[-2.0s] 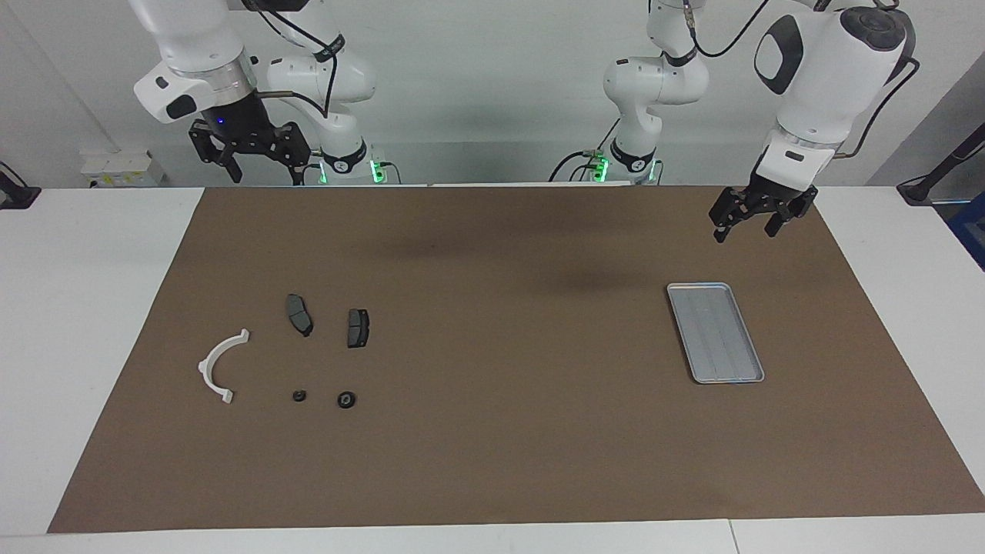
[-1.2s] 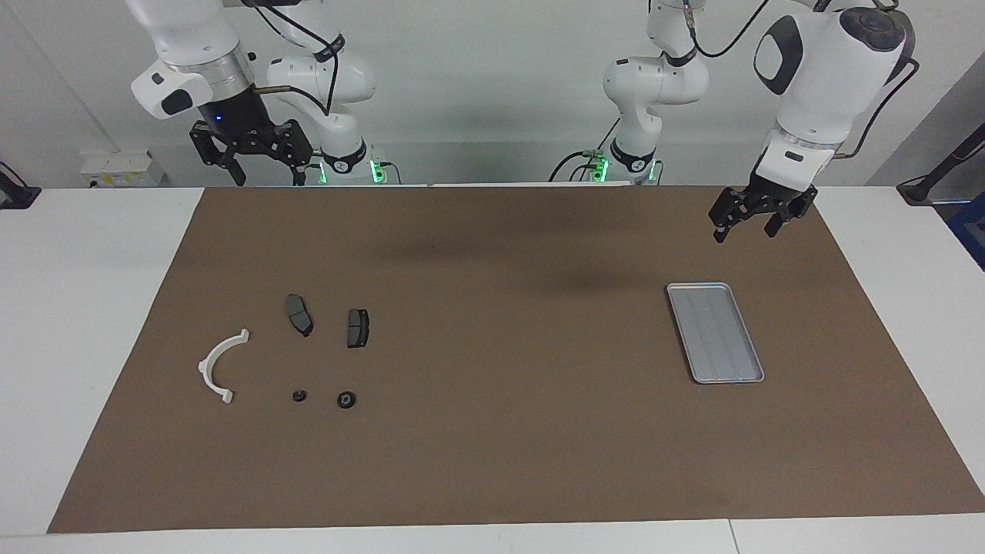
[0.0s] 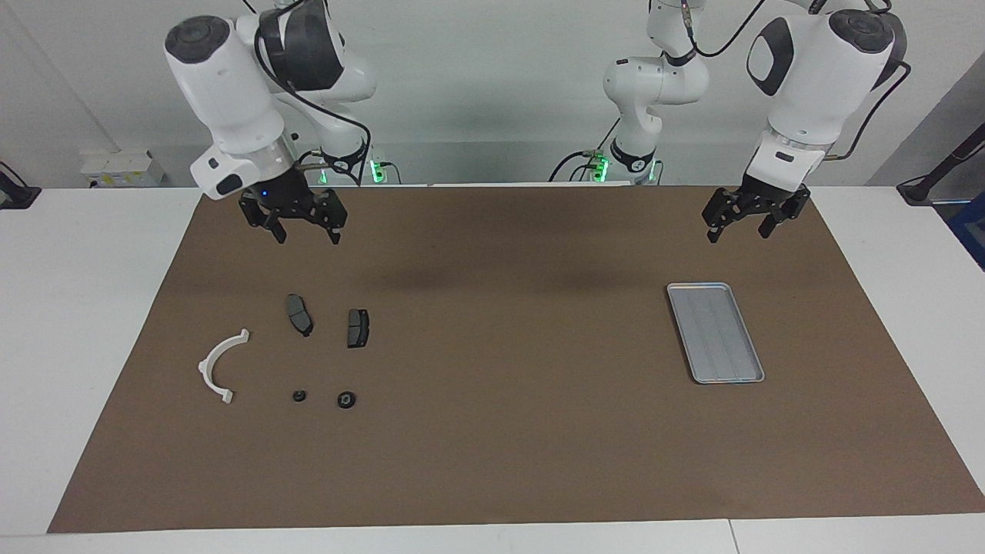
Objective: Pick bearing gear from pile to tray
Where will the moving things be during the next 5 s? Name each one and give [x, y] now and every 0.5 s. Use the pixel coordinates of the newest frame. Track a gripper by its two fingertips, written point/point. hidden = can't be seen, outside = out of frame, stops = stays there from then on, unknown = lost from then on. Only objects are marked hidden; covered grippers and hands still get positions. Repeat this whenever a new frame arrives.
larger black bearing gear: [346, 400] [346, 400] [346, 400] [346, 400] [346, 400] [346, 400] [346, 400] [343, 380] [422, 287] [509, 265] [536, 294]
robot's right gripper: [284, 239]/[334, 239] [324, 322]/[367, 331] [329, 369]/[369, 384] [326, 384]/[365, 399] [320, 392]/[356, 407] [325, 392]/[360, 408] [337, 401]/[352, 407] [330, 377]/[345, 383] [394, 280]/[411, 287] [507, 252]/[521, 260] [525, 294]/[537, 303]

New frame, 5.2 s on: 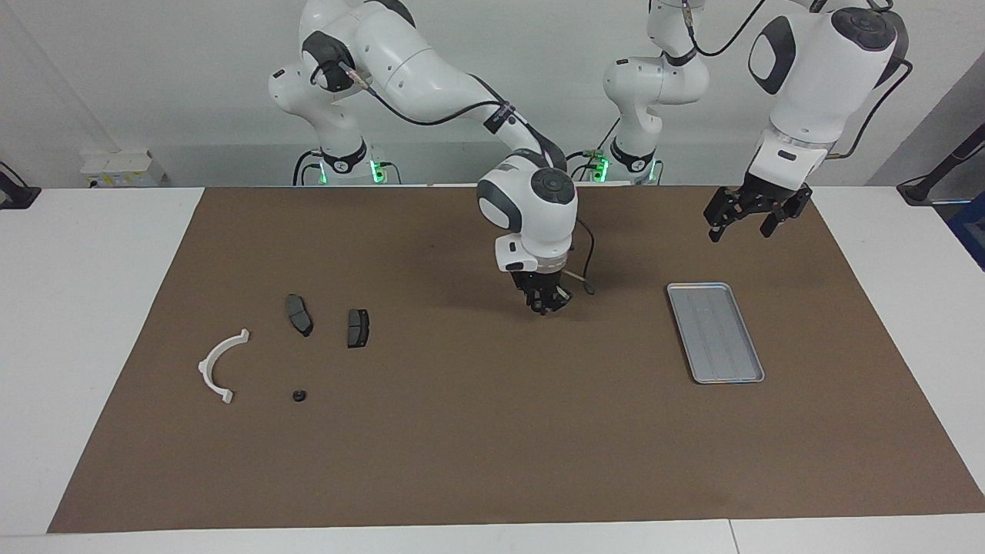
larger black bearing gear: [540, 308] [537, 315] [537, 315] [537, 315] [537, 315] [537, 315] [537, 315] [556, 311] [688, 276] [705, 292] [705, 297]
smaller black bearing gear: [299, 396] [299, 396] [299, 396] [299, 396] [299, 396] [299, 396] [299, 396] [299, 392] [306, 371] [413, 294] [481, 292]
robot's left gripper: [717, 238]/[765, 232] [708, 233]/[756, 229] [697, 231]/[746, 227] [551, 248]/[595, 243] [512, 305]/[552, 300] [520, 315]/[559, 309] [522, 317]/[555, 312] [538, 317]/[552, 315] [682, 274]/[699, 274] [705, 295]/[720, 296] [698, 295]/[713, 296]
robot's right gripper: [531, 306]/[544, 314] [531, 315]/[543, 323] [481, 311]/[514, 336] [317, 342]/[359, 360] [281, 368]/[320, 386] [277, 384]/[312, 401] [286, 392]/[311, 404] [295, 397]/[304, 401] [298, 371]/[308, 375] [395, 286]/[406, 291] [509, 270]/[518, 276]

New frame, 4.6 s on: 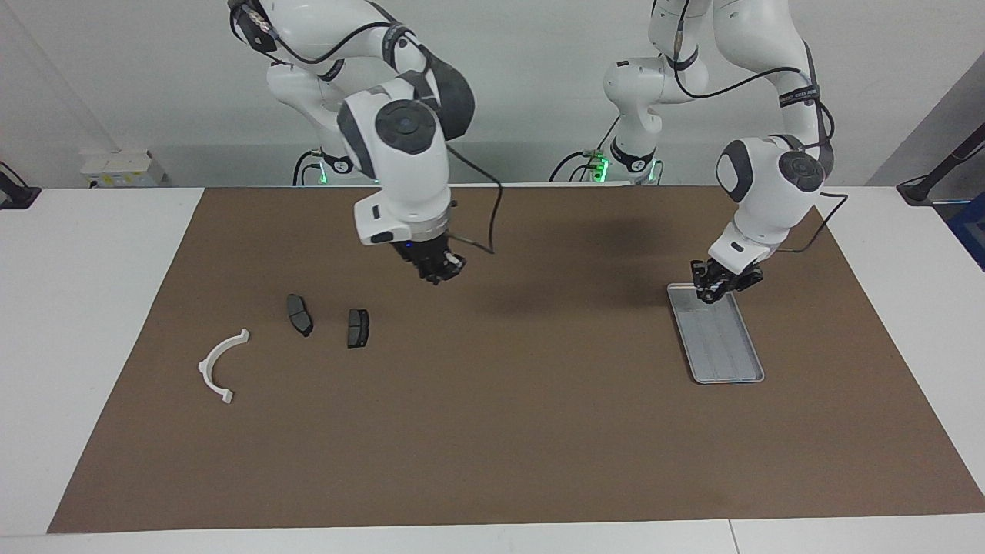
smaller black bearing gear: [434, 279] [492, 295] [526, 308] [525, 316] [525, 322] hidden [525, 322] [525, 322] [525, 322] [525, 322] [559, 325]
robot's left gripper: [702, 296]/[717, 297] [698, 295]/[713, 296] [694, 302]/[709, 303] [688, 302]/[715, 304] [698, 283]/[741, 287] [588, 290]/[630, 283] [515, 304]/[552, 293] [505, 321]/[539, 311] [510, 324]/[543, 314] [513, 325]/[538, 317] [538, 329]/[547, 326]
robot's right gripper: [428, 275]/[438, 281] [513, 276]/[522, 282] [522, 317]/[530, 322] [521, 320]/[529, 326] [516, 318]/[531, 330] [474, 325]/[506, 352] [394, 334]/[438, 349] [359, 335]/[408, 344] [295, 320]/[348, 321] [230, 230]/[288, 229] [245, 190]/[300, 187]

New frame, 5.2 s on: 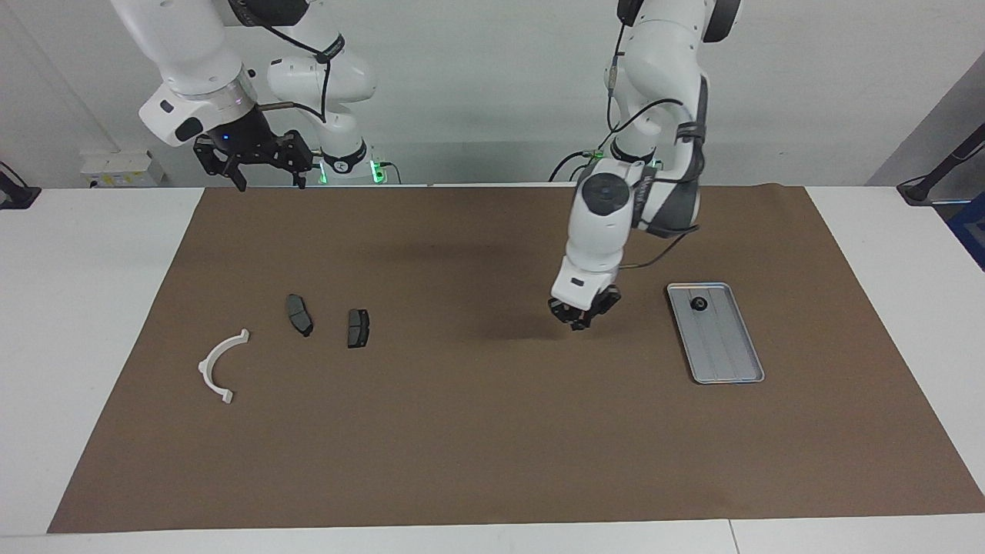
smaller black bearing gear: [577, 326] [707, 300] [718, 328] [713, 335] stops
robot's left gripper: [574, 328]/[585, 325] [728, 294]/[739, 294] [714, 332]/[725, 333] [711, 338]/[721, 339] [706, 339]/[717, 340] [702, 339]/[720, 340] [701, 333]/[744, 336] [721, 262]/[768, 262] [715, 176]/[764, 175] stops

